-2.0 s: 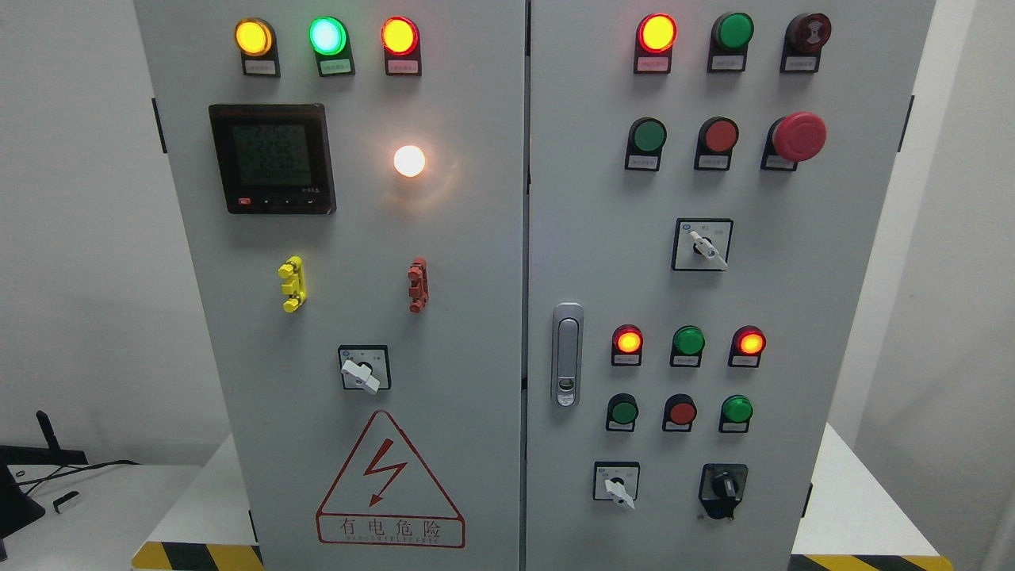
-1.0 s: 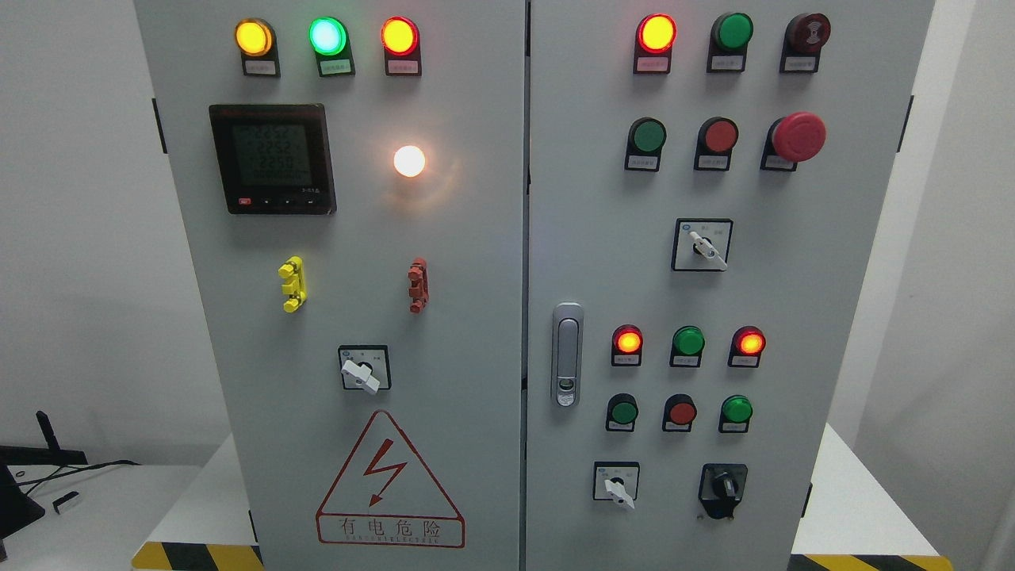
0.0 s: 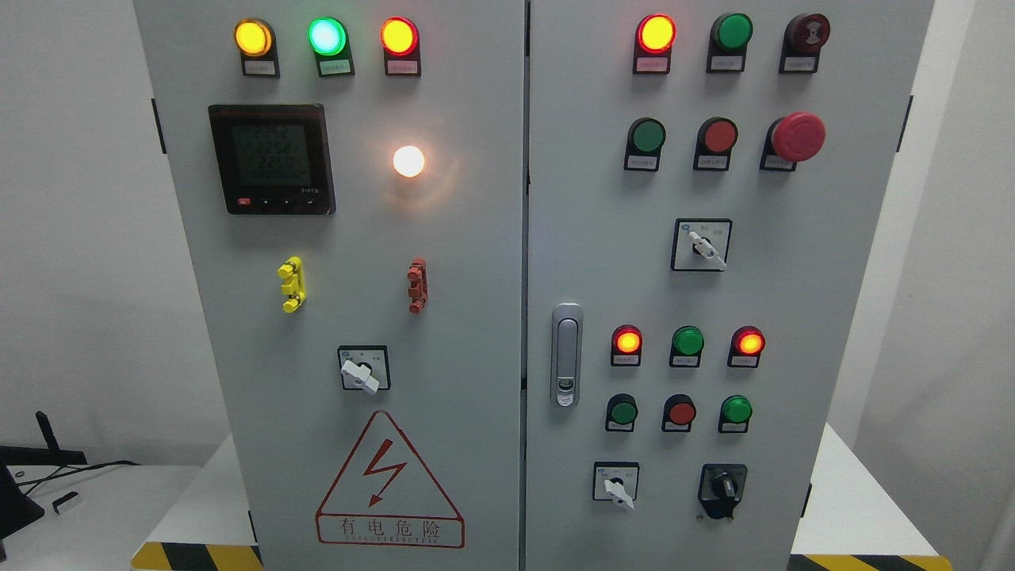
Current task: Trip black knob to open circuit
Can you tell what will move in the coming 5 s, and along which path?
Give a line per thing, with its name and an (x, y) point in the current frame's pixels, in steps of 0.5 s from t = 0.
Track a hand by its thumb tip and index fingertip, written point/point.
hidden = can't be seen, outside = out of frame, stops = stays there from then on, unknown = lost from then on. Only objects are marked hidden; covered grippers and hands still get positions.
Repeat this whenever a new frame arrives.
robot hand: outside outside outside outside outside outside outside outside outside (839, 569)/(856, 560) (804, 558)/(819, 542)

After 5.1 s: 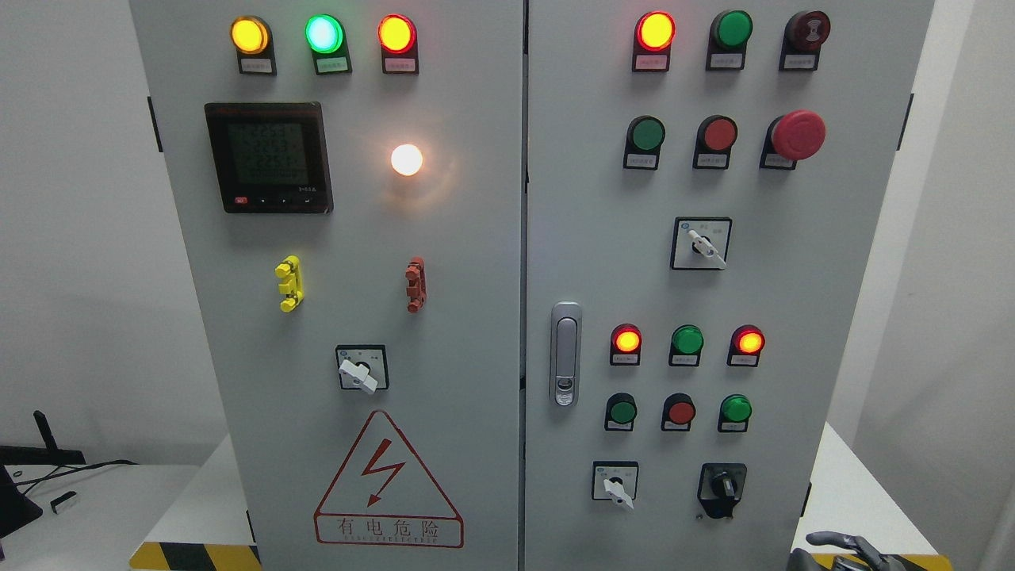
black rotary knob: (725, 487) (725, 487) (725, 487) (725, 487) (725, 487) (725, 487) (718, 486) (711, 485) stops
robot hand: (796, 555)/(810, 538) (777, 530)/(788, 516) (764, 525)/(776, 511) (749, 522)/(760, 508) (734, 519)/(744, 505) (724, 519)/(734, 504) (716, 520)/(726, 504) (705, 521)/(717, 505) (688, 517)/(700, 508) stops

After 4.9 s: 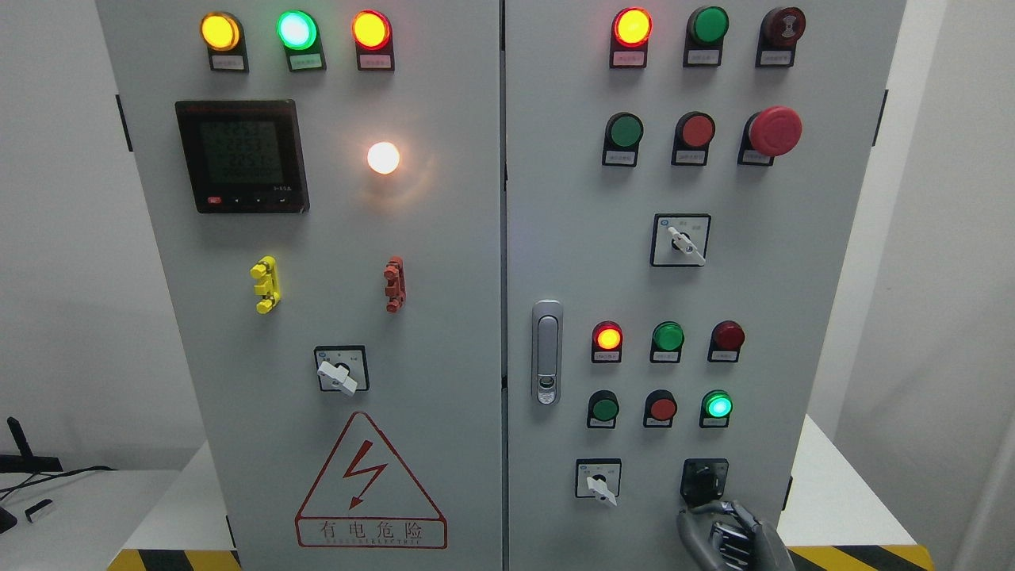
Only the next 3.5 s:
robot hand: (684, 515)/(698, 508) (687, 515)/(700, 509) (697, 518)/(707, 510) (708, 515)/(721, 501) (724, 510)/(735, 496) (739, 523)/(746, 516) (766, 549)/(768, 531) (790, 567)/(791, 538)

